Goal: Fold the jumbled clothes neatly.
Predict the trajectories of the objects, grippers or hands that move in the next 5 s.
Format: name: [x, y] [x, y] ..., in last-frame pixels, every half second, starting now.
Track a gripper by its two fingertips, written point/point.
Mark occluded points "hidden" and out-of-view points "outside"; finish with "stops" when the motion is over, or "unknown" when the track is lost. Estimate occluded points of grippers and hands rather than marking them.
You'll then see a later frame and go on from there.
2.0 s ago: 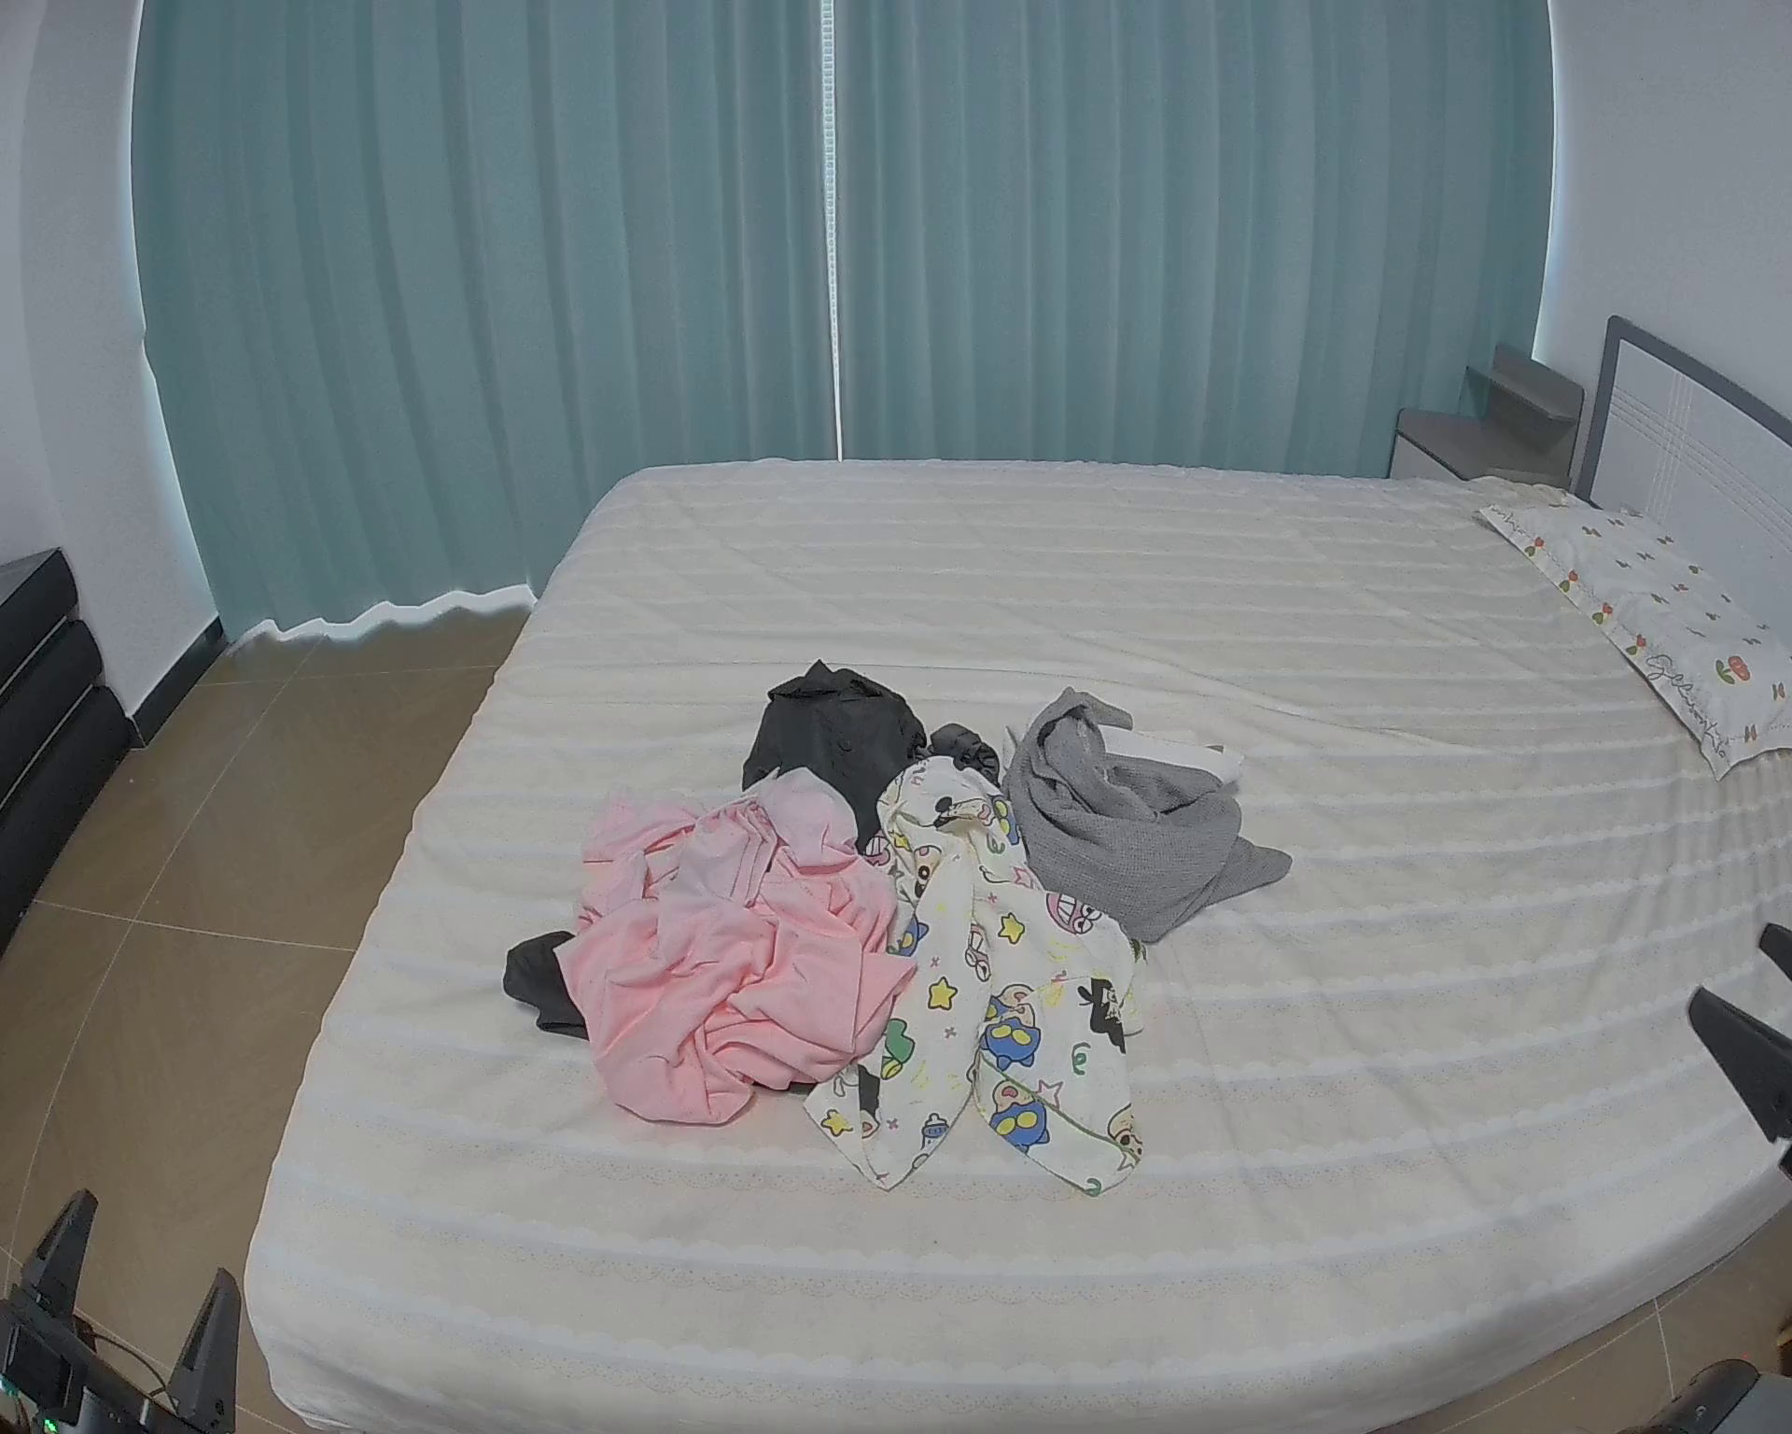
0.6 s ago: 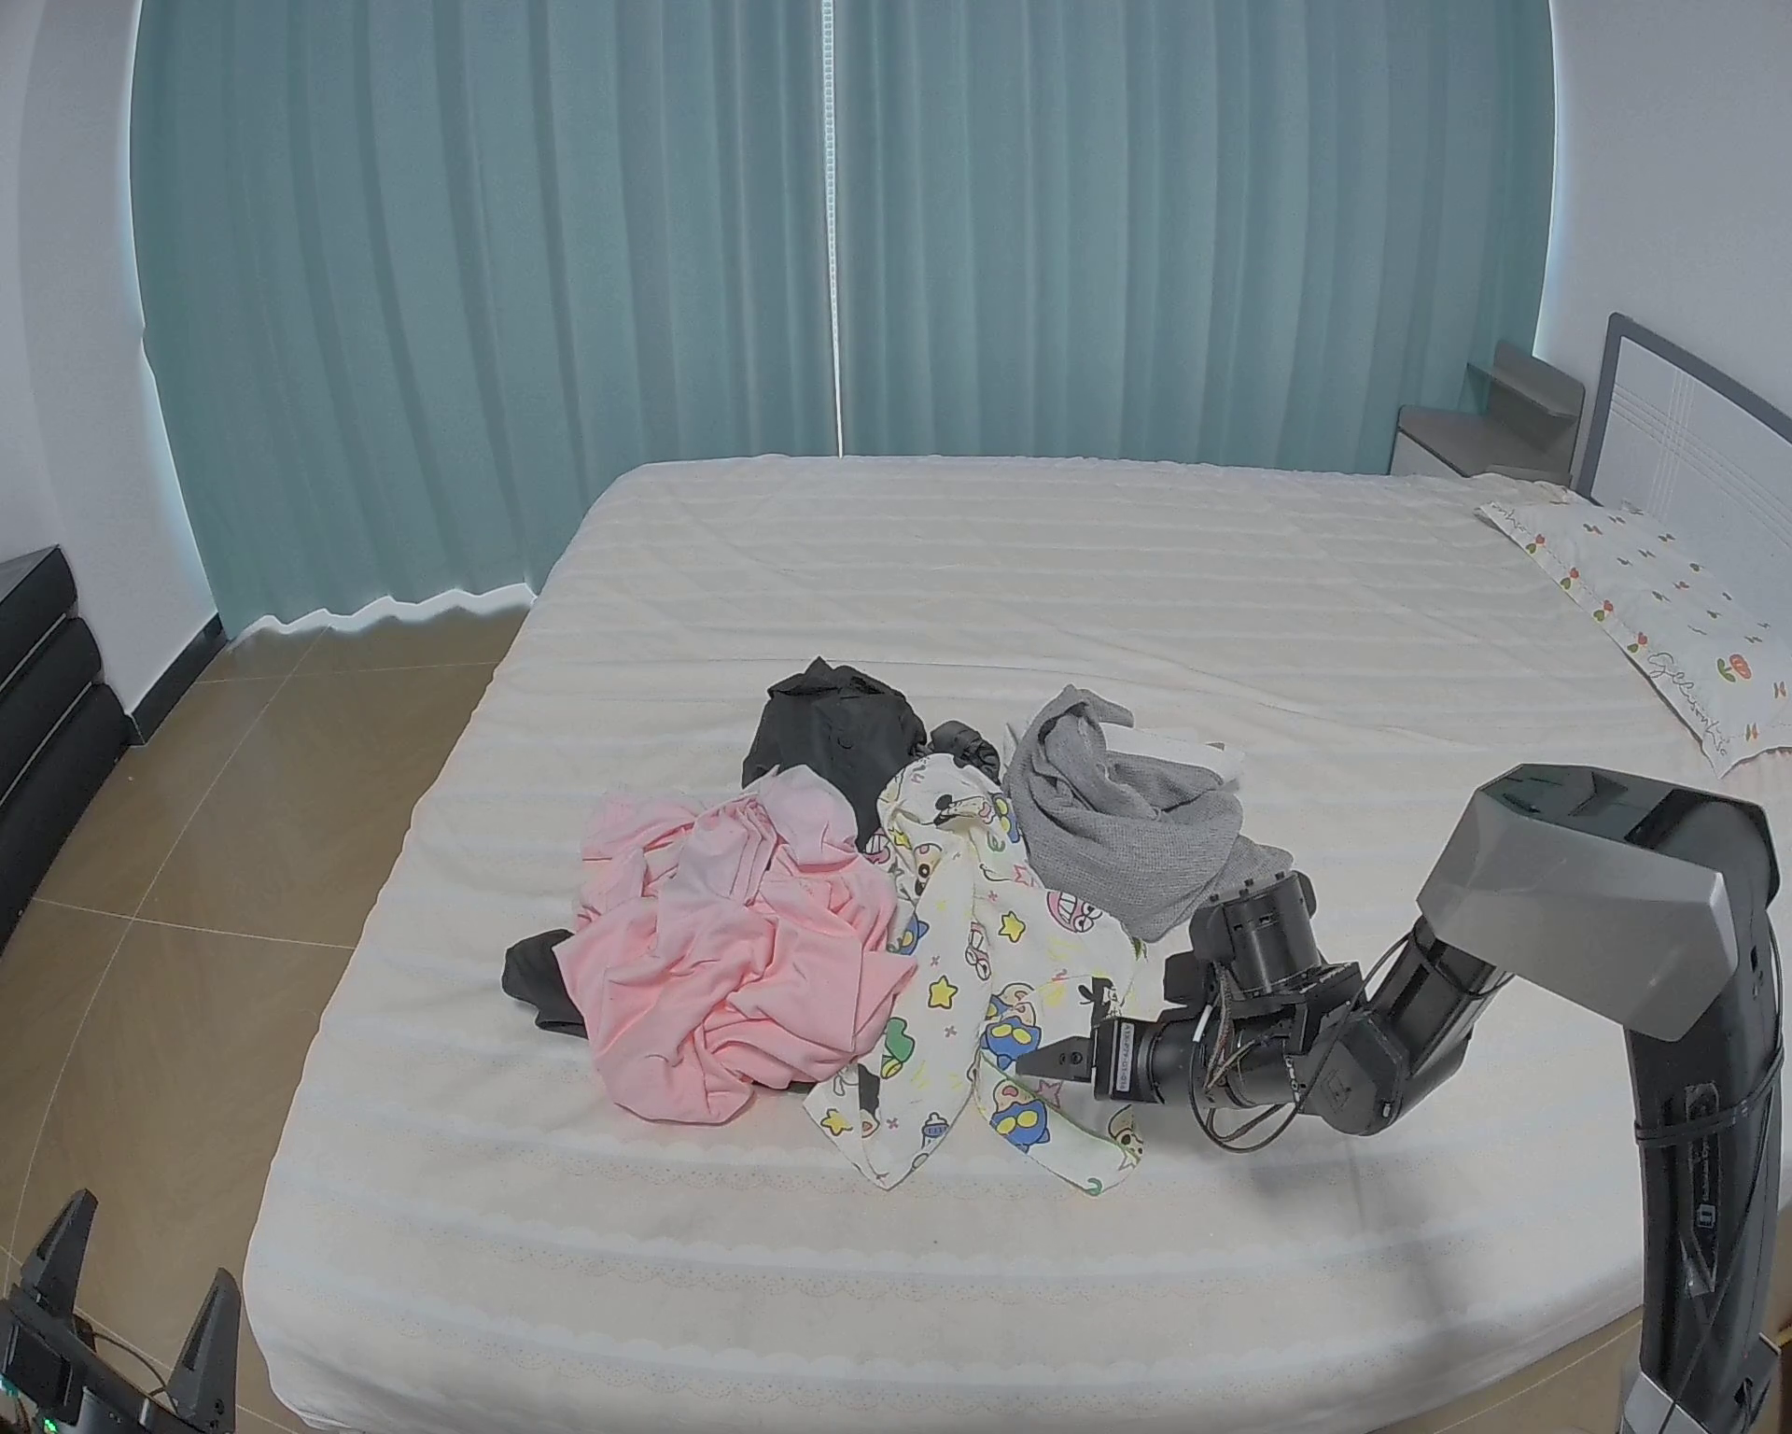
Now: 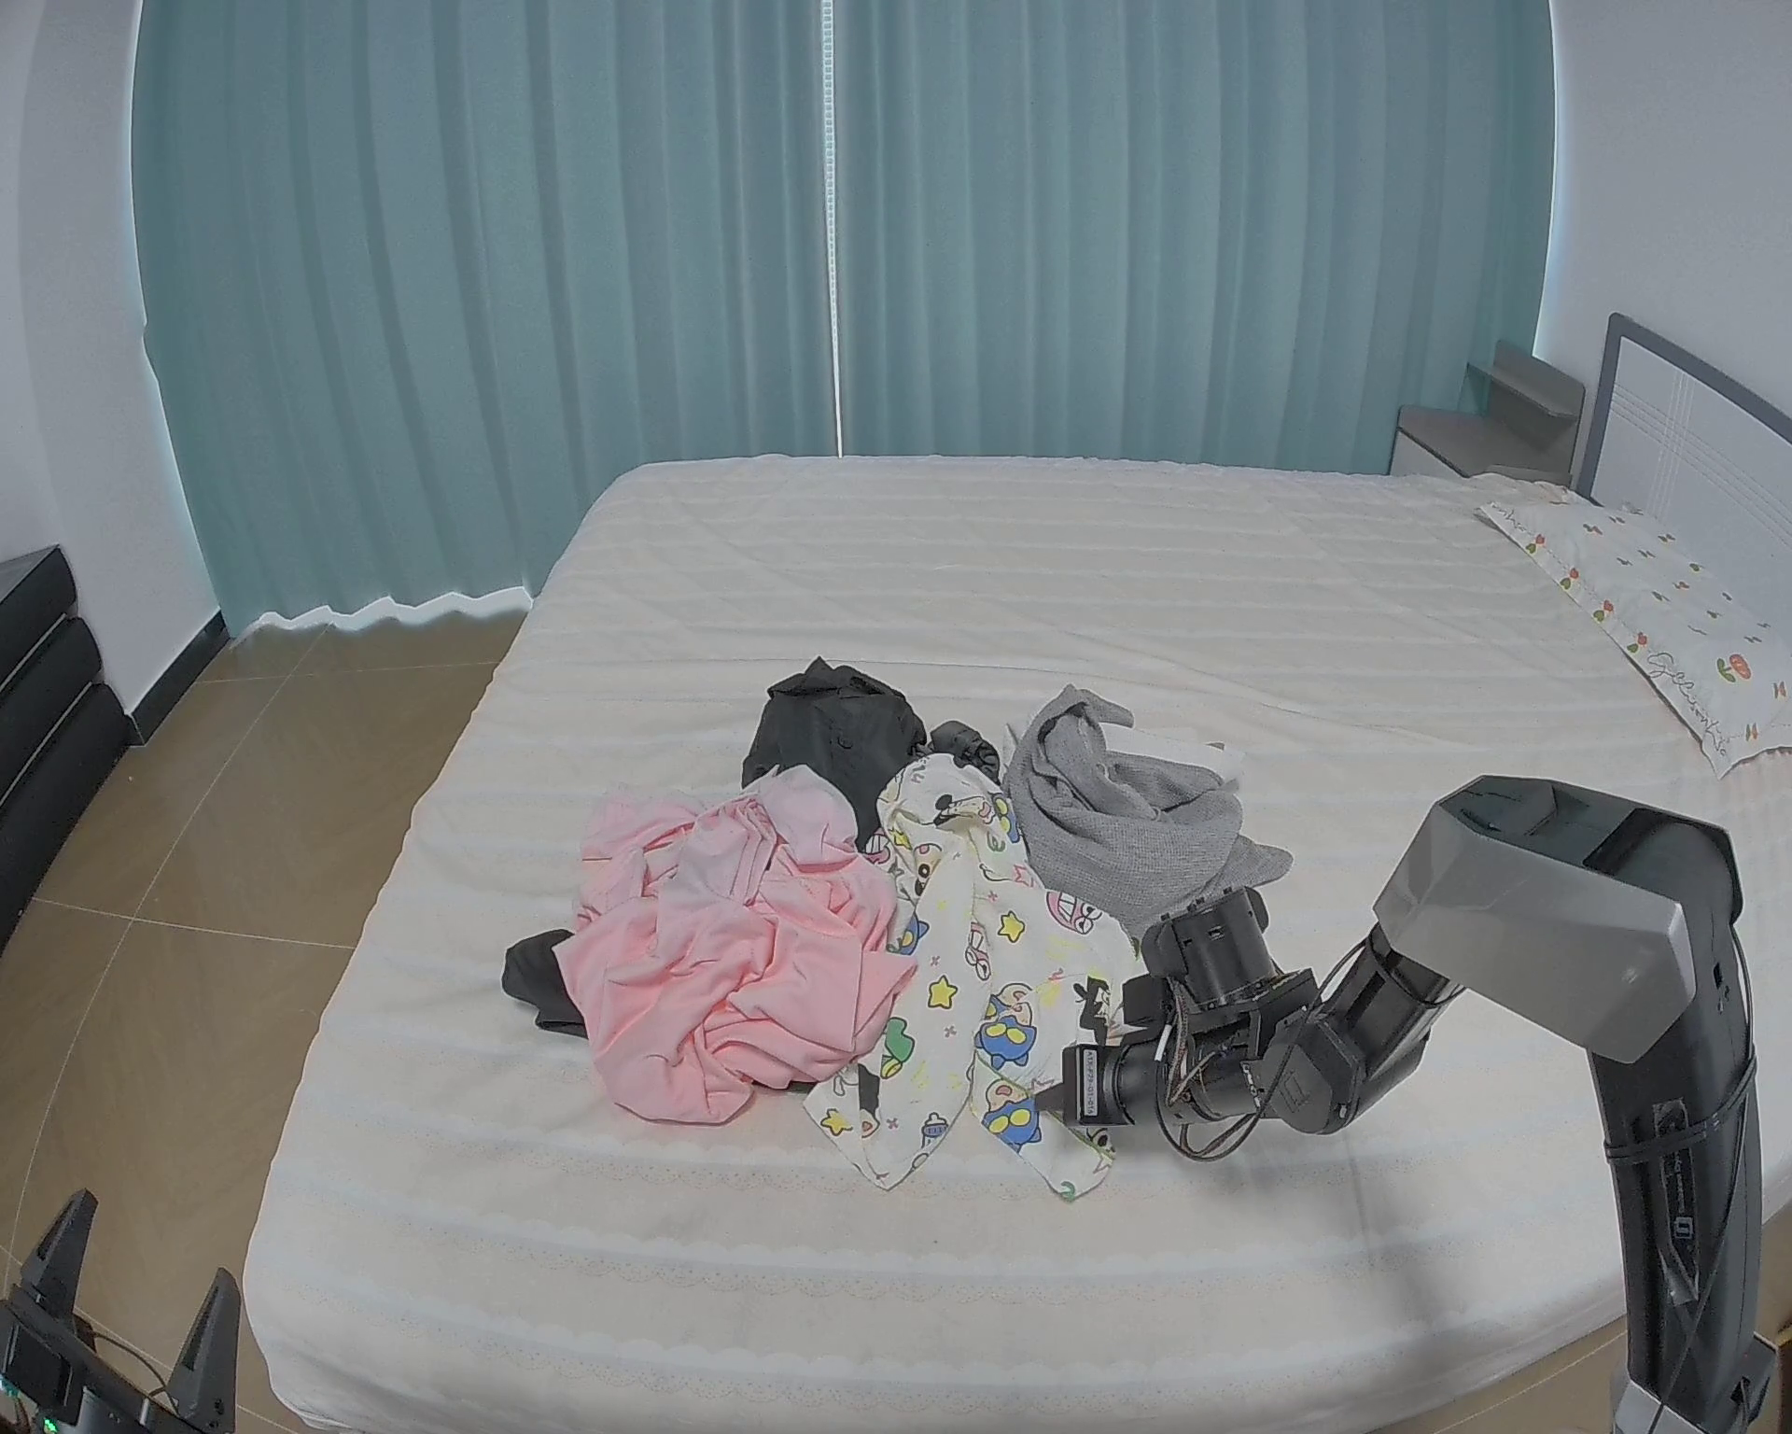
white cartoon-print pajama shirt: [977, 980] [980, 972] [1036, 959] [1092, 946] [1129, 917] [1119, 854] [1112, 817] [1108, 798] [1105, 778] [1133, 756] [1162, 796]
robot's left gripper: [94, 1197]/[224, 1273] [94, 1197]/[224, 1272] [94, 1197]/[224, 1273] [88, 1189]/[223, 1271] [48, 986]/[145, 1122] [439, 939]/[557, 1082] [847, 941]/[1019, 1032] [878, 934]/[1046, 974] [872, 956]/[1025, 986] [871, 1014]/[1013, 1037] [893, 1090]/[899, 1091]
robot's right gripper: [1045, 1097]/[1052, 1098] [1049, 1033]/[1053, 1033] [1140, 997]/[1143, 997] [1324, 854]/[1325, 854] [1400, 766]/[1400, 766] [1315, 584]/[1315, 587] [1201, 472]/[1202, 475] [1182, 456]/[1183, 460] [1198, 442]/[1199, 446] [1243, 344]/[1244, 349] [1266, 315]/[1267, 321]

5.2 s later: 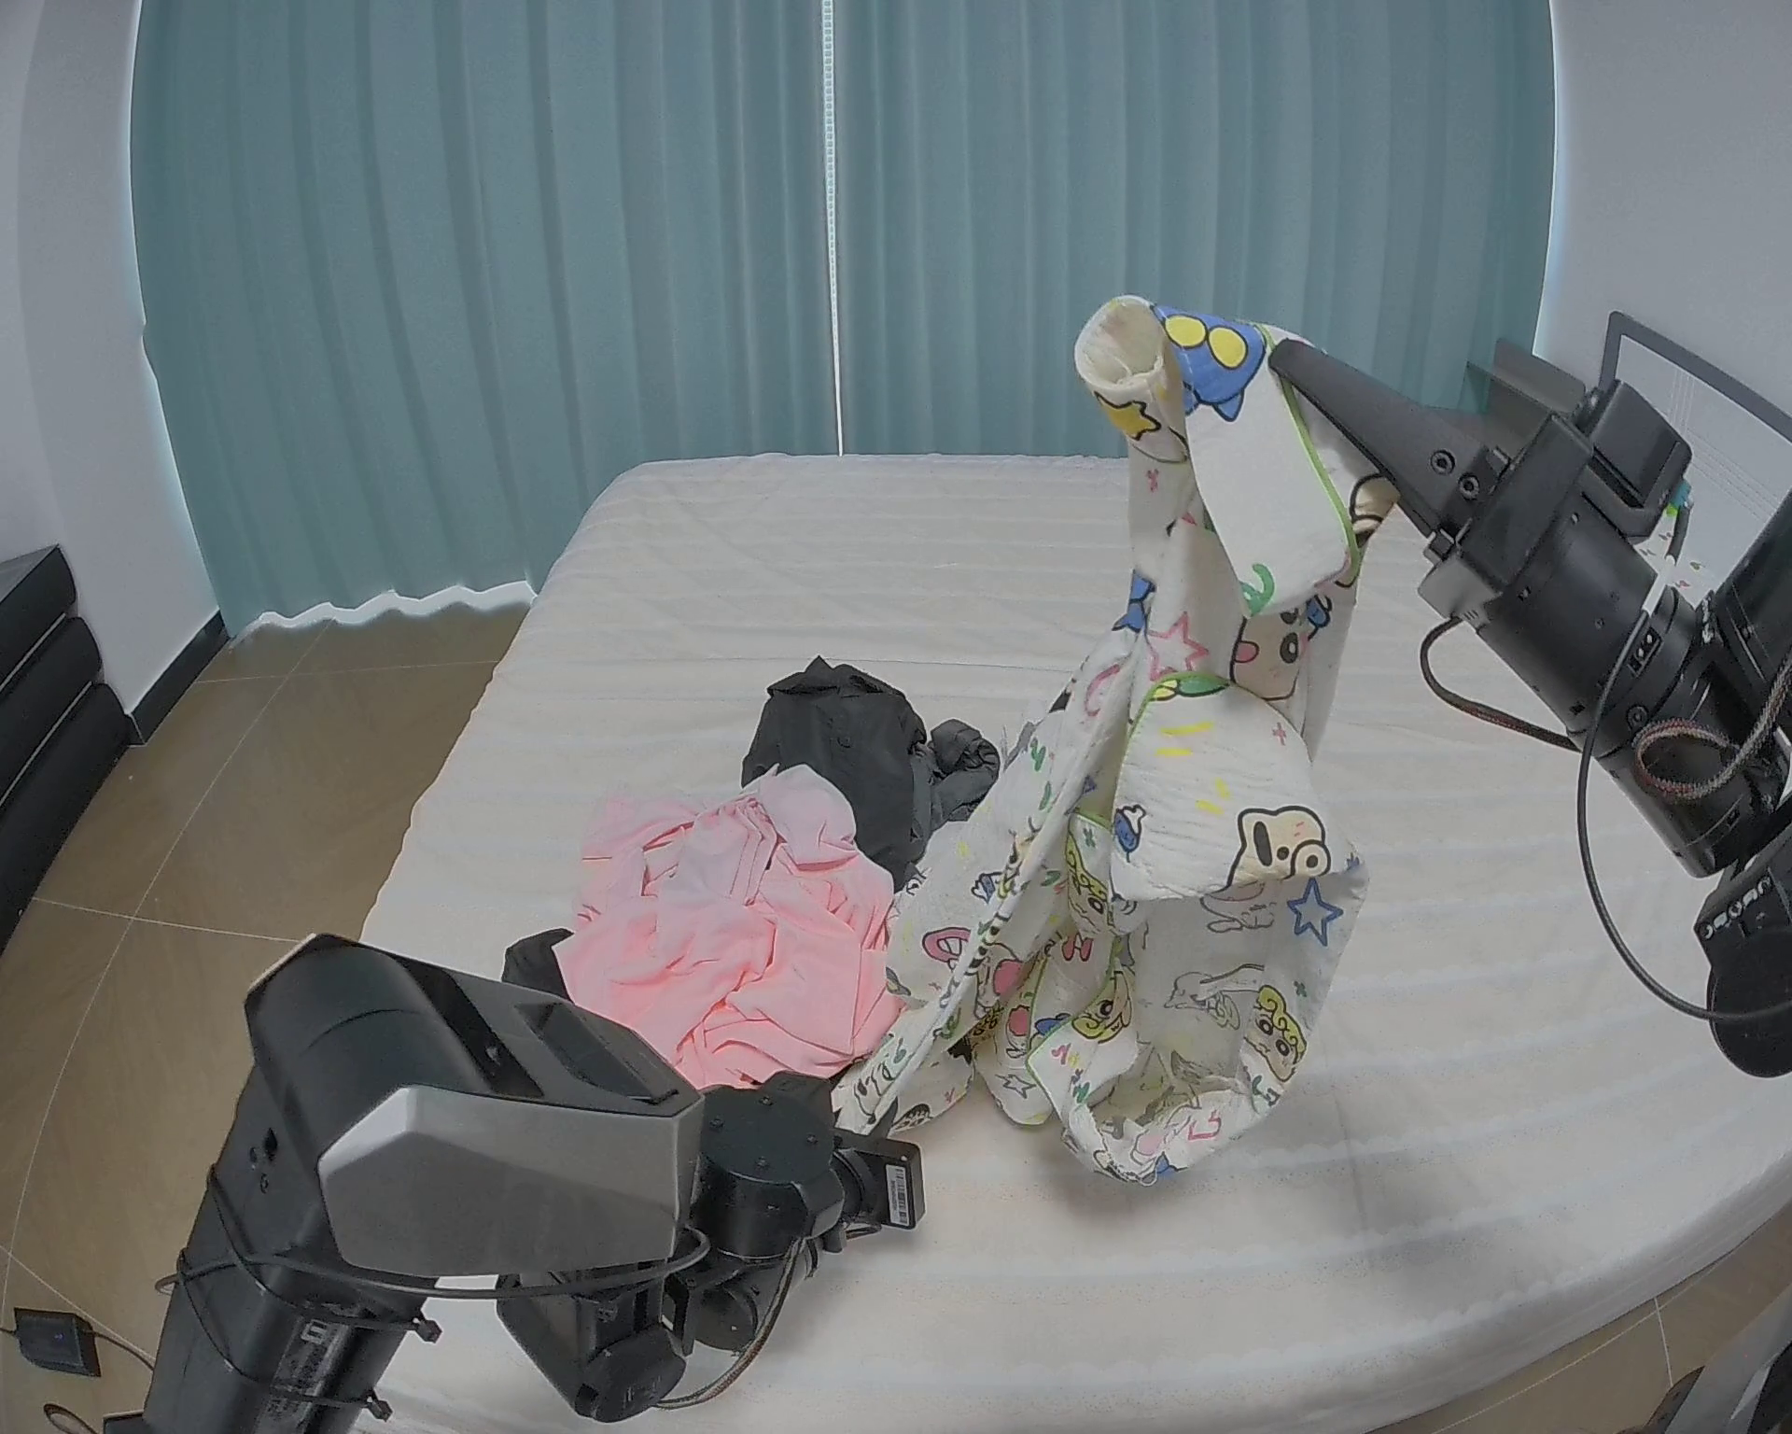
white cartoon-print pajama shirt: [1173, 812] [1174, 822] [1123, 656] [1116, 635] [1147, 759] [1164, 784] stops
robot's left gripper: [871, 1088]/[878, 1089] [691, 784]/[697, 783] [559, 397]/[566, 394] [554, 476]/[562, 473] [621, 593]/[629, 591] [652, 604]/[660, 601] [657, 604]/[665, 601] [659, 594]/[667, 591] [667, 594]/[675, 591] [688, 565]/[696, 561] [697, 554]/[705, 551]
robot's right gripper: [1300, 373]/[1301, 378] [1456, 466]/[1458, 470] [1537, 253]/[1539, 258] [1579, 310]/[1580, 315] [1592, 453]/[1593, 459] [1609, 484]/[1608, 489] [1619, 475]/[1619, 480] [1631, 466]/[1631, 471] stops

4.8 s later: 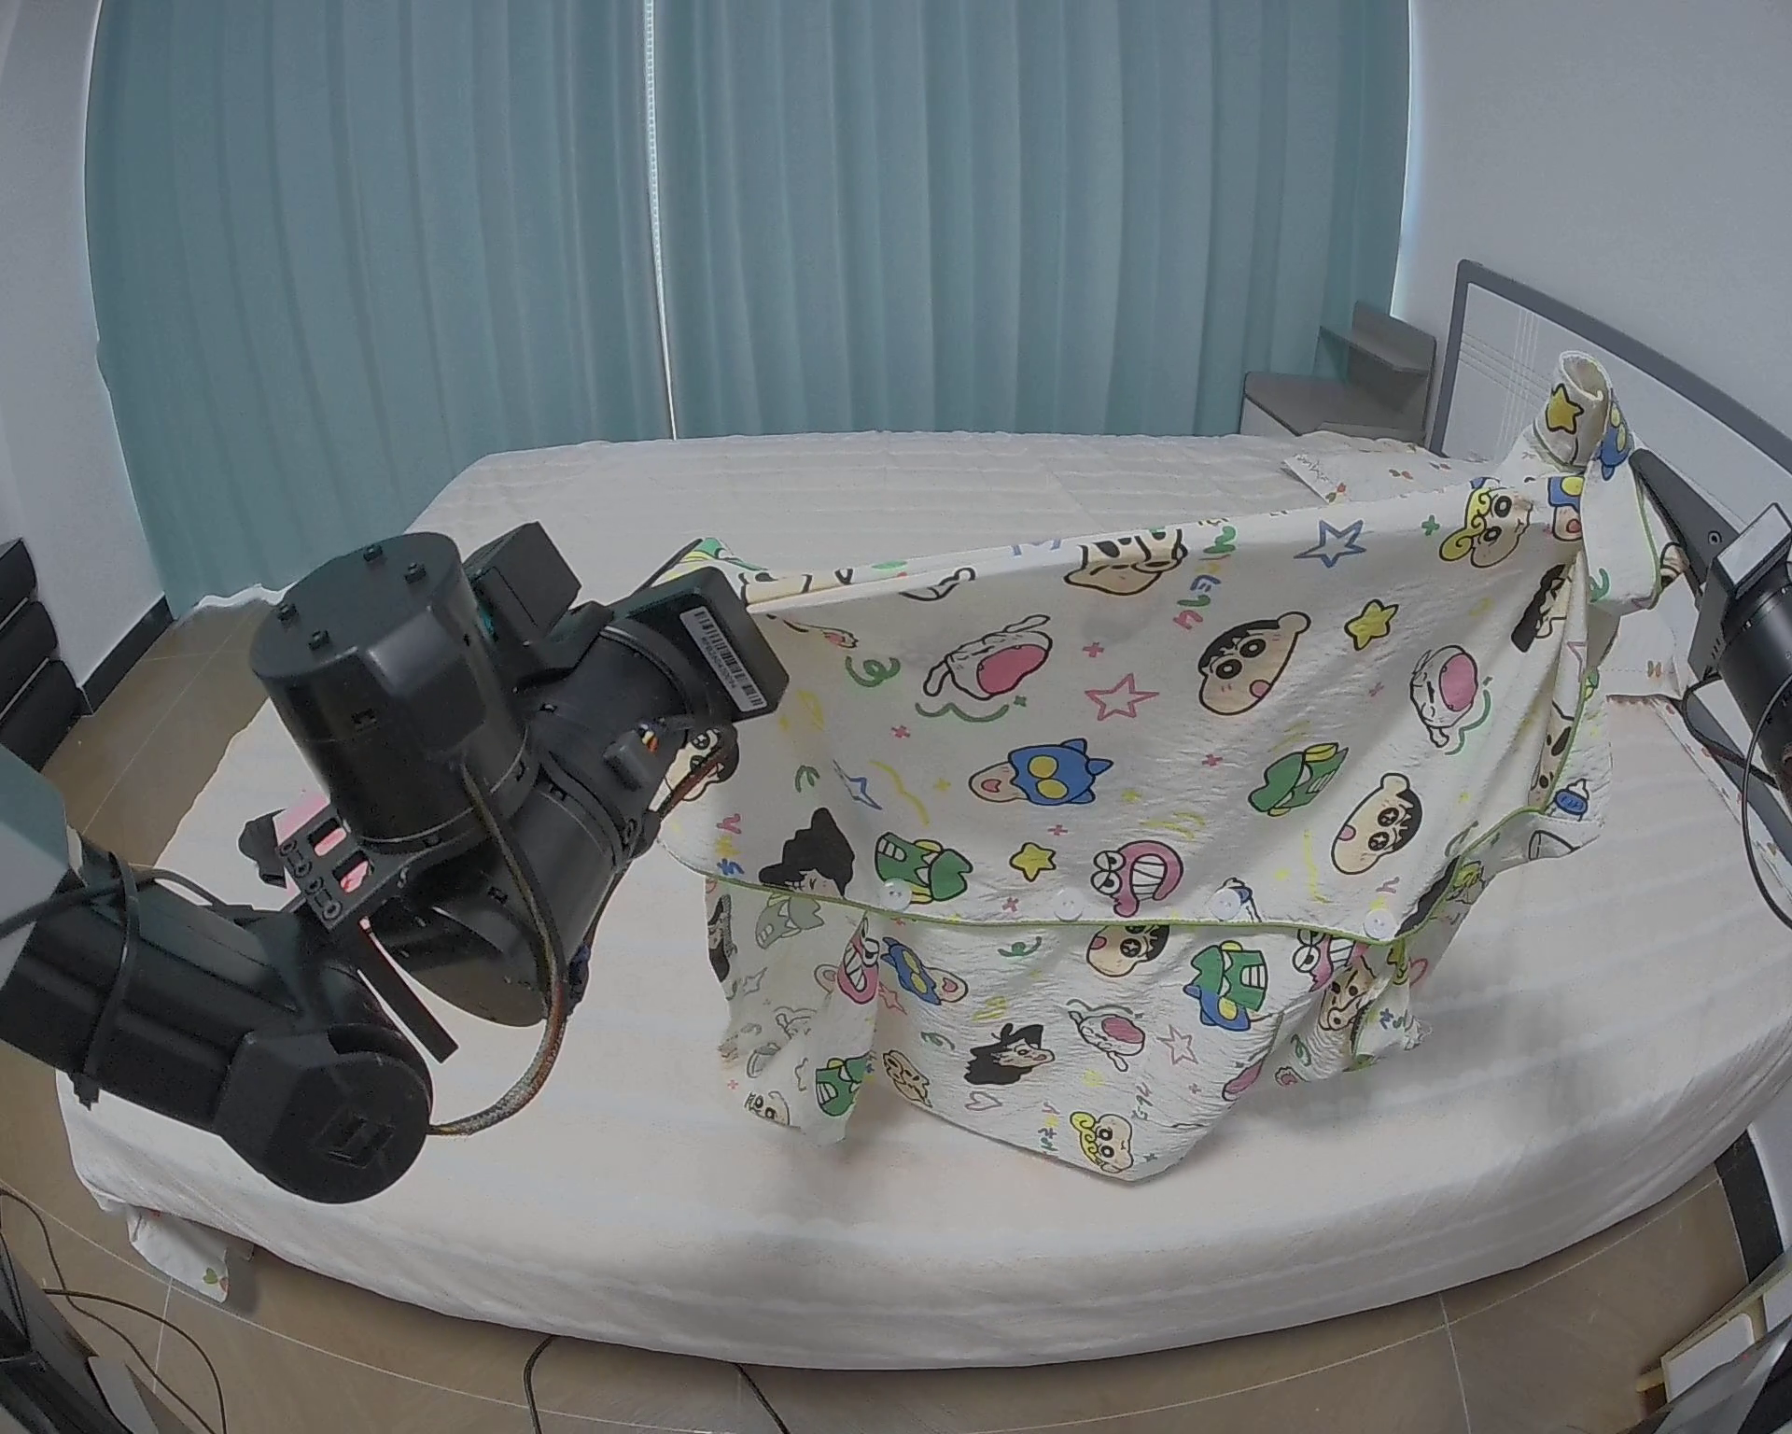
white cartoon-print pajama shirt: [1154, 790] [1149, 788] [1149, 780] [1151, 770] [1153, 760] [1158, 834] [1158, 915] [1100, 908] [1093, 952] [1082, 1019] [1071, 1066]
robot's left gripper: [694, 558]/[702, 555] [712, 546]/[719, 543] [754, 521]/[762, 518] [760, 578]/[768, 575] [695, 535]/[703, 532] [566, 546]/[574, 543] [584, 676]/[592, 674] [657, 677]/[664, 675] [738, 671]/[745, 669] [762, 760]/[768, 759] [698, 793]/[814, 764]
robot's right gripper: [1643, 459]/[1643, 465] [1634, 475]/[1634, 480] [1622, 477]/[1623, 483] [1621, 483]/[1621, 489] [1648, 457]/[1648, 463] [1737, 403]/[1735, 408] [1630, 512]/[1629, 516] [1535, 550]/[1536, 554] [1472, 564]/[1474, 568] [1395, 643]/[1397, 645] [1311, 671]/[1356, 728]

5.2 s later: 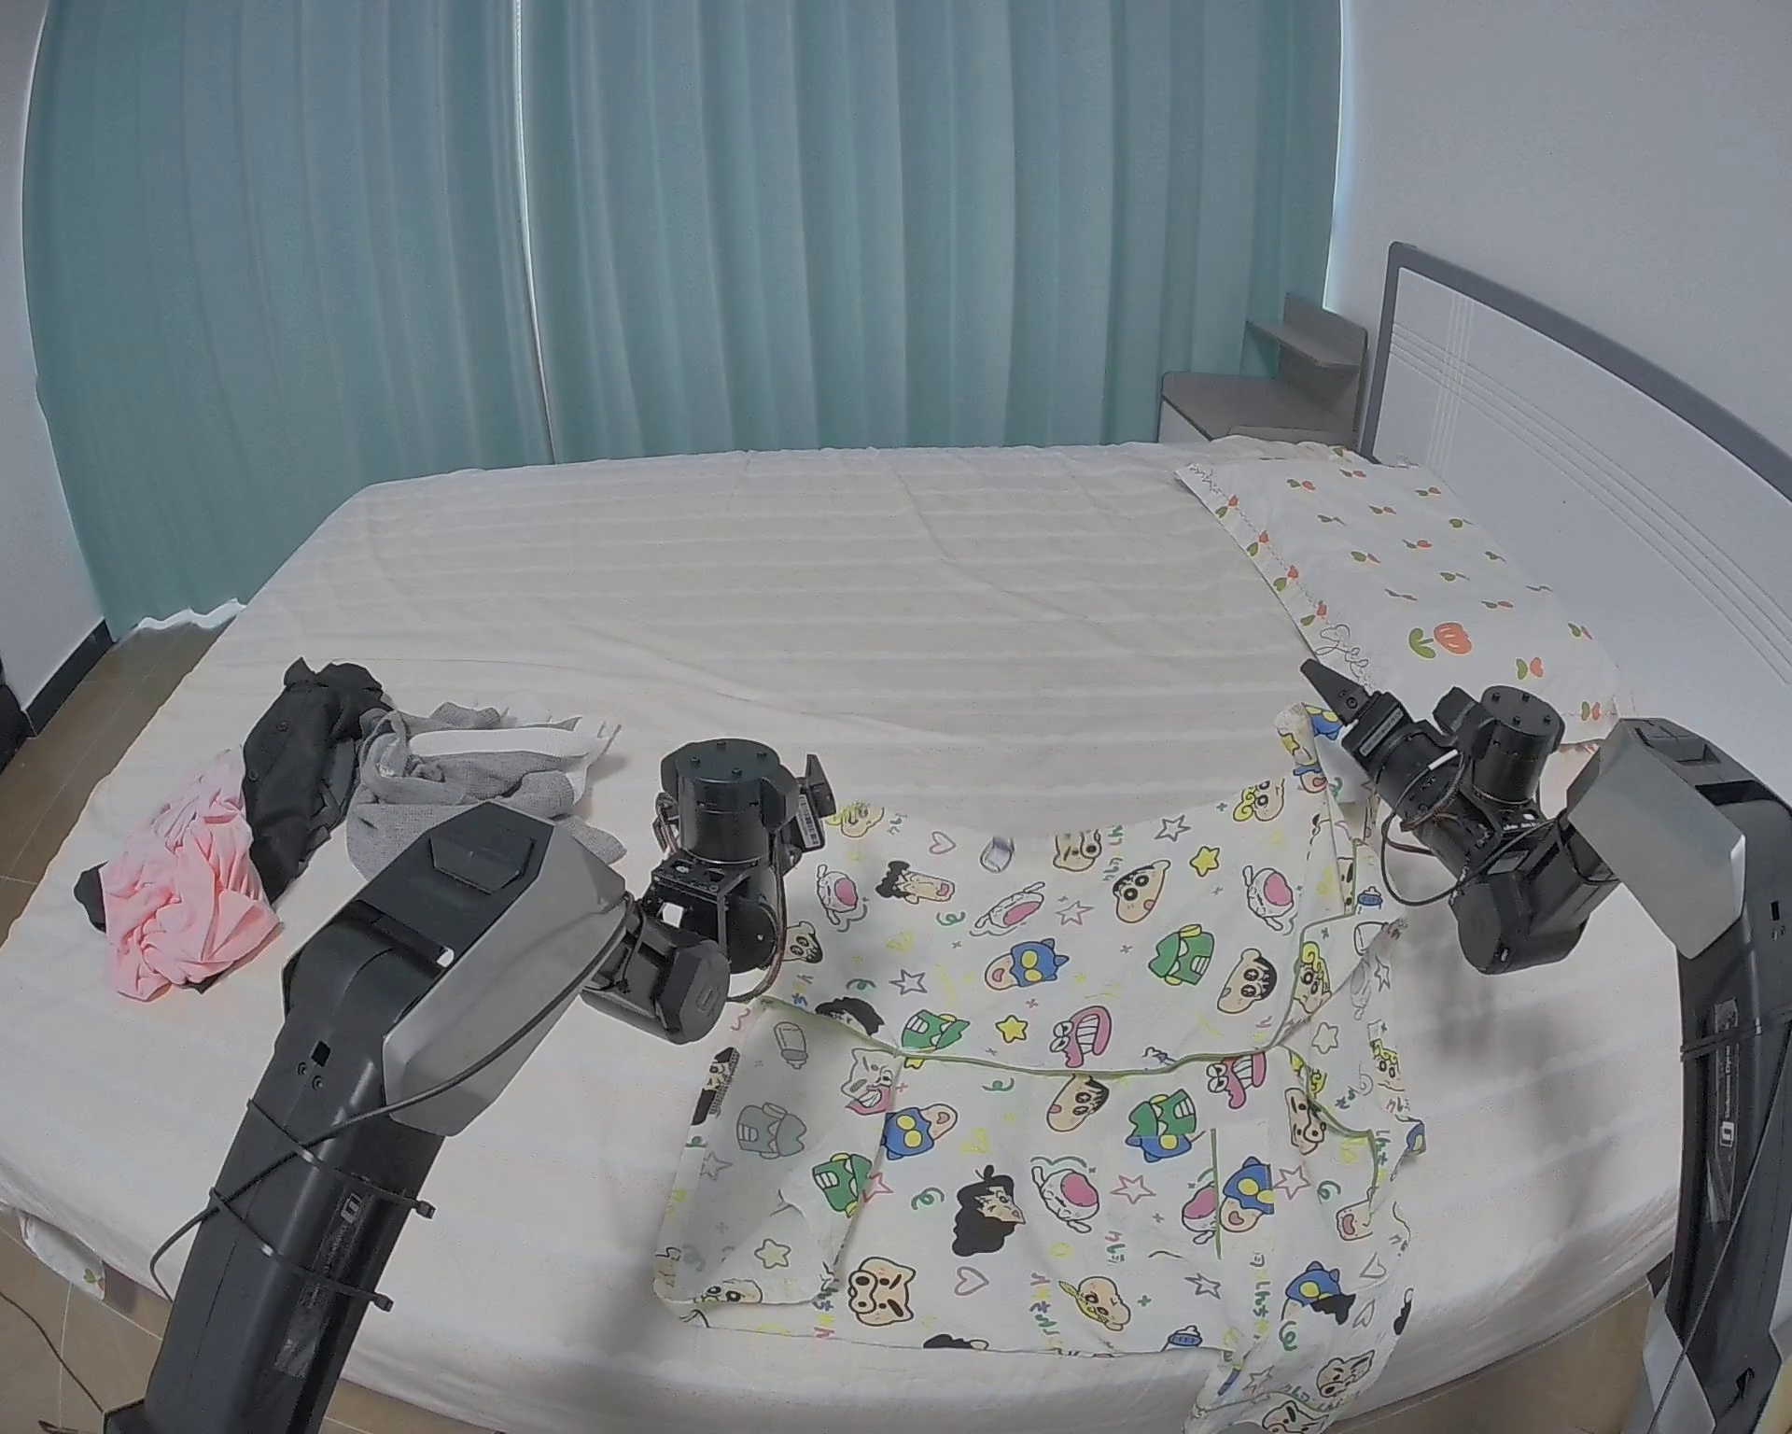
robot's left gripper: [681, 793]/[794, 762] [626, 796]/[734, 759] [615, 812]/[725, 765] [675, 926]/[795, 878] [750, 1185]/[877, 1140] [791, 1223]/[912, 1168] [796, 1208]/[917, 1155] [787, 1151]/[793, 1148] [730, 1033]/[735, 1030] [681, 1045]/[686, 1043] [618, 1067]/[726, 1015]
robot's right gripper: [1314, 668]/[1362, 731] [1324, 668]/[1356, 751] [1357, 664]/[1384, 754] [1377, 752]/[1412, 841] [1413, 862]/[1446, 949] [1416, 868]/[1449, 954] [1410, 866]/[1443, 951] [1410, 866]/[1443, 952] [1404, 869]/[1438, 954] [1403, 871]/[1437, 956] [1392, 922]/[1440, 990]

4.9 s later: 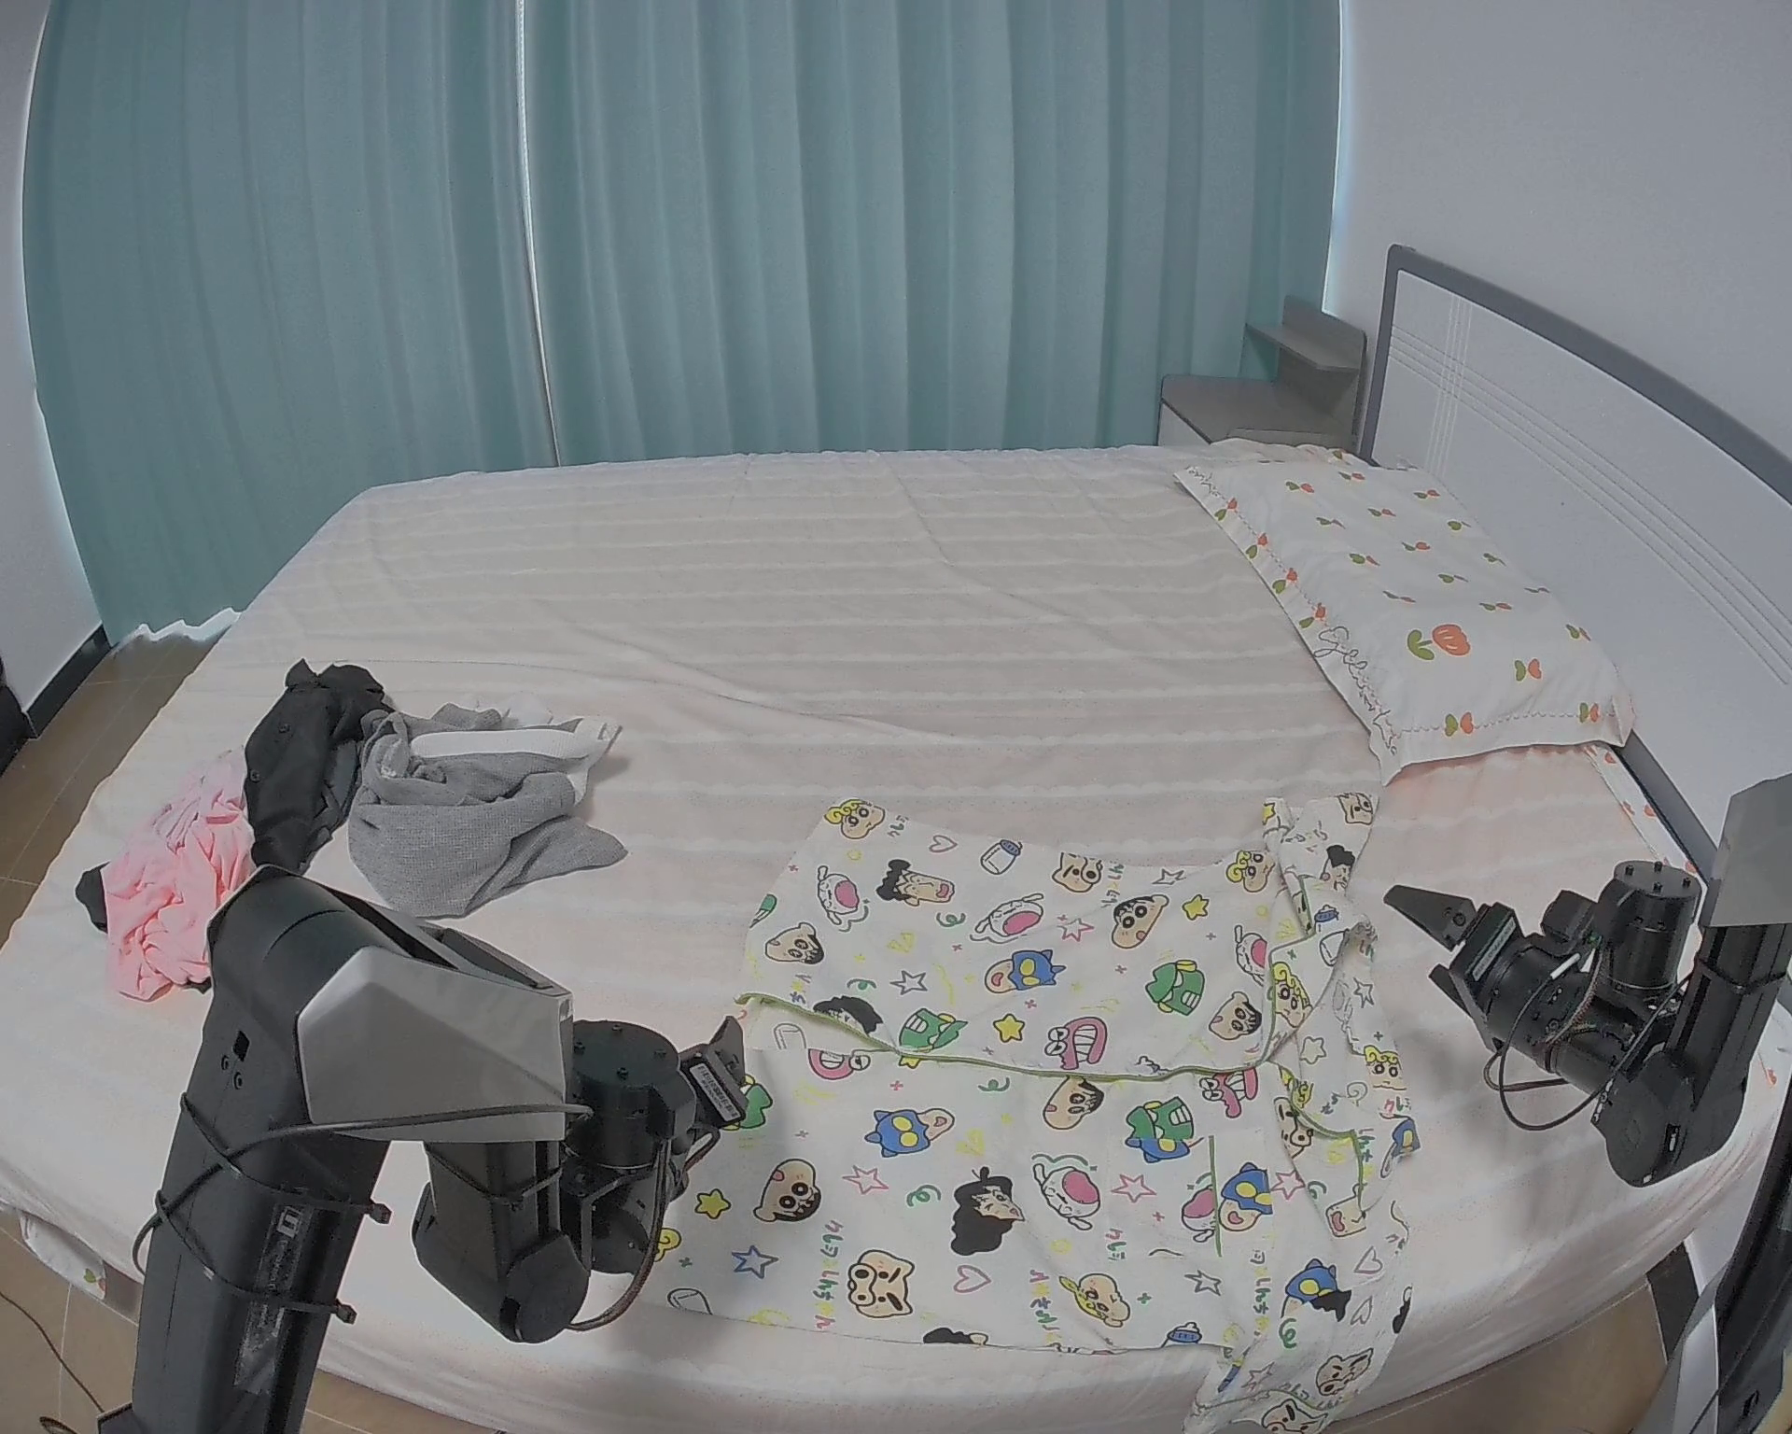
white cartoon-print pajama shirt: [1058, 1098] [1058, 1098] [1058, 1098] [1059, 1098] [1064, 1097] [1080, 1093] [1098, 1084] stops
robot's left gripper: [628, 1064]/[726, 1021] [643, 1092]/[737, 1029] [631, 1086]/[724, 1019] [629, 1083]/[721, 1017] [635, 1088]/[728, 1022] [639, 1091]/[732, 1027] [639, 1092]/[732, 1027] [643, 1096]/[737, 1031] [651, 1101]/[747, 1038] [646, 1097]/[742, 1033] [686, 1111]/[788, 1053]
robot's right gripper: [1395, 904]/[1439, 977] [1360, 967]/[1417, 1019] [1332, 1015]/[1393, 1049] [1364, 1047]/[1367, 1049] [1423, 1011]/[1426, 1013] [1475, 985]/[1478, 986] [1506, 969]/[1509, 971] [1529, 954]/[1531, 956] [1478, 946]/[1496, 958] [1345, 829]/[1421, 866] [1278, 819]/[1366, 845]

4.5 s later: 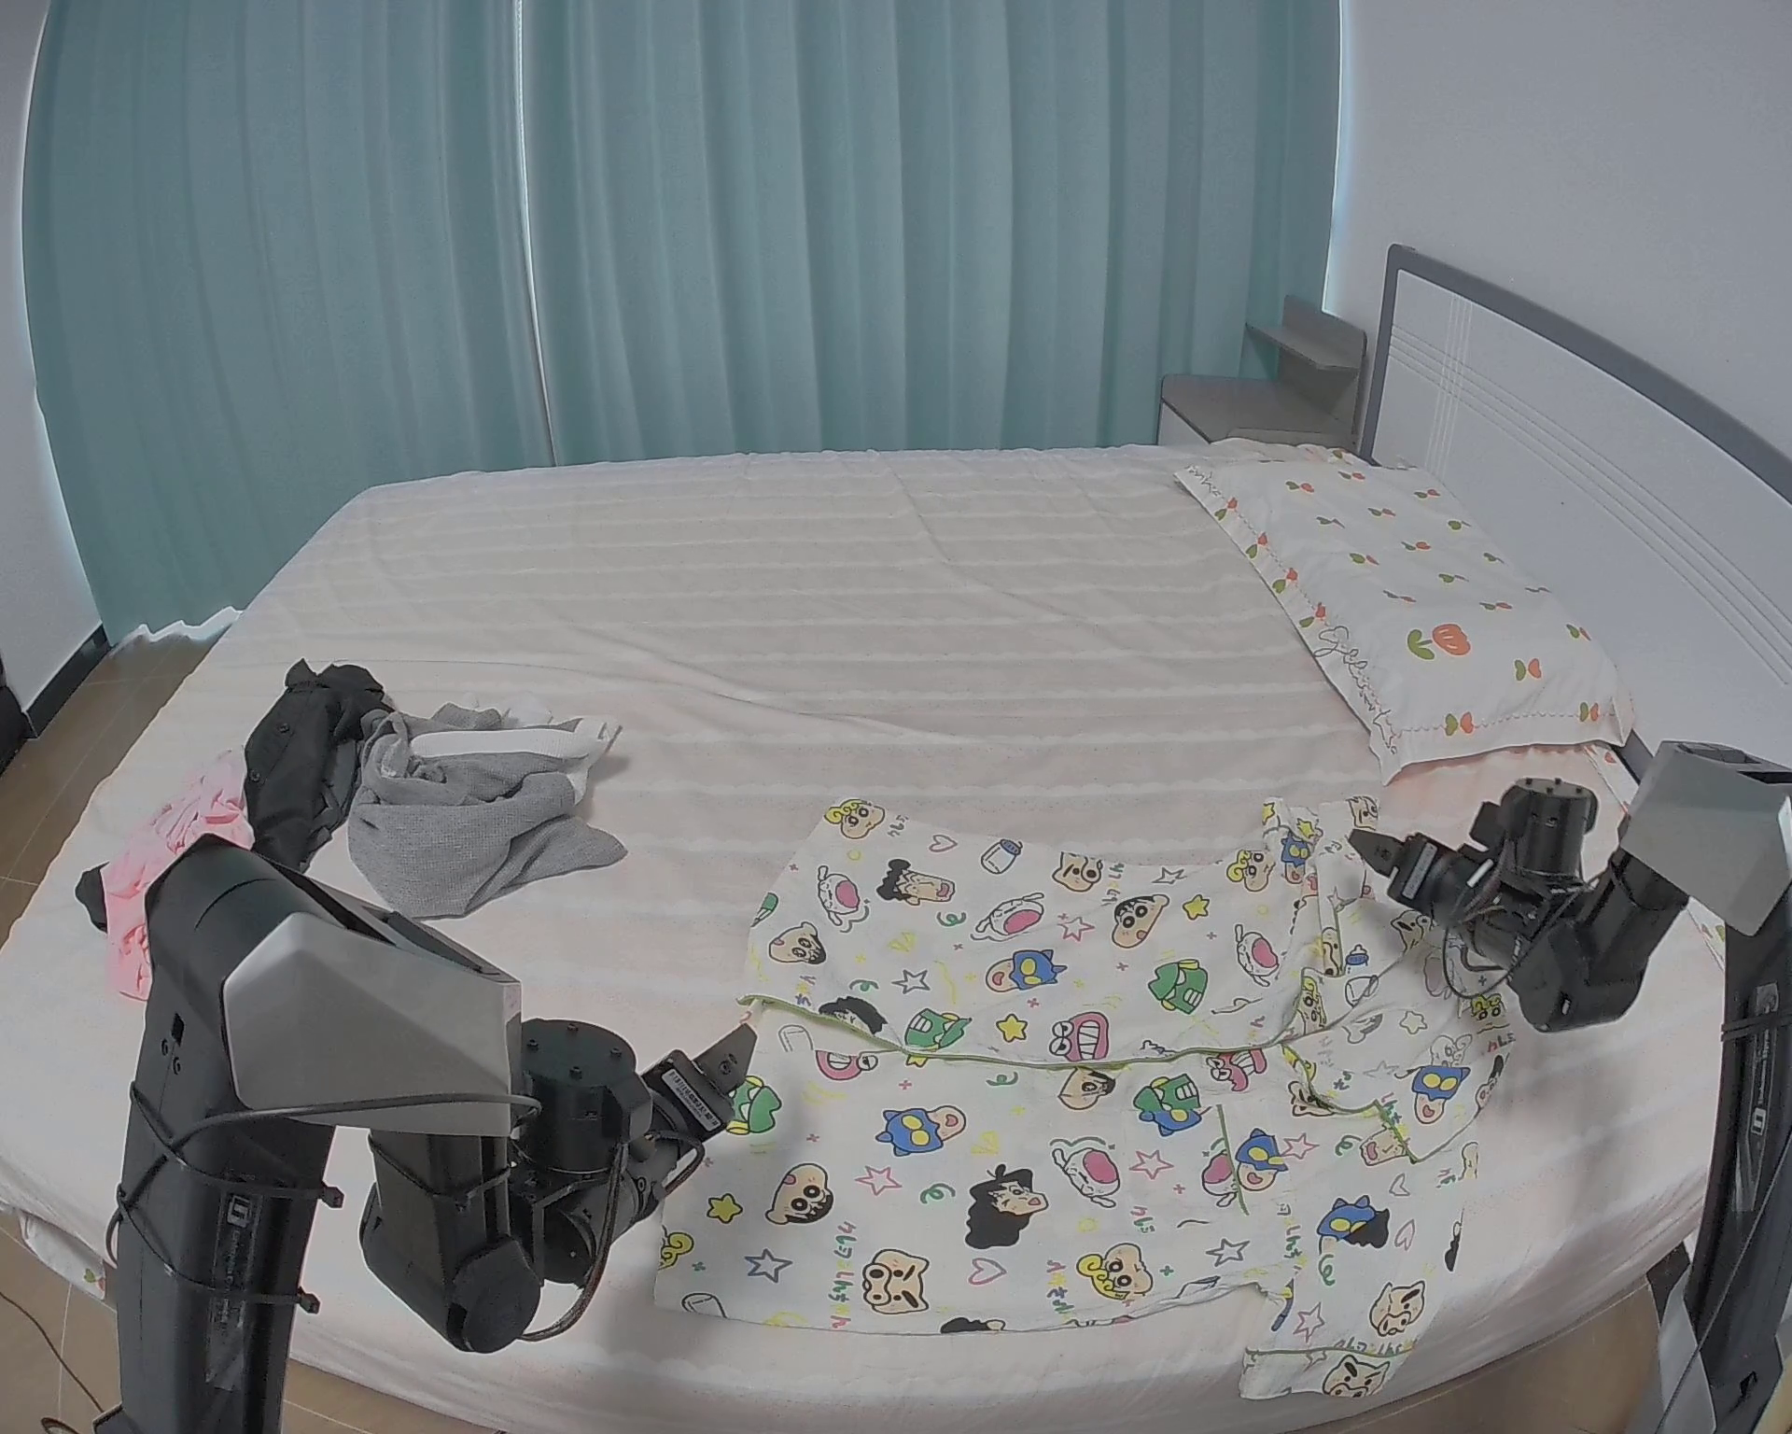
robot's left gripper: [646, 1097]/[742, 1033] [686, 1111]/[788, 1053] [690, 1121]/[793, 1065] [687, 1123]/[790, 1067] [685, 1123]/[787, 1067] [674, 1121]/[774, 1063] stops
robot's right gripper: [1345, 829]/[1421, 866] [1278, 819]/[1366, 845] [1315, 827]/[1403, 852] [1371, 853]/[1455, 879] [1413, 820]/[1495, 852] [1310, 736]/[1396, 774] [1240, 773]/[1330, 800] [1235, 805]/[1306, 818] [1276, 804]/[1281, 805] [1249, 748]/[1254, 750] [1219, 747]/[1270, 760]

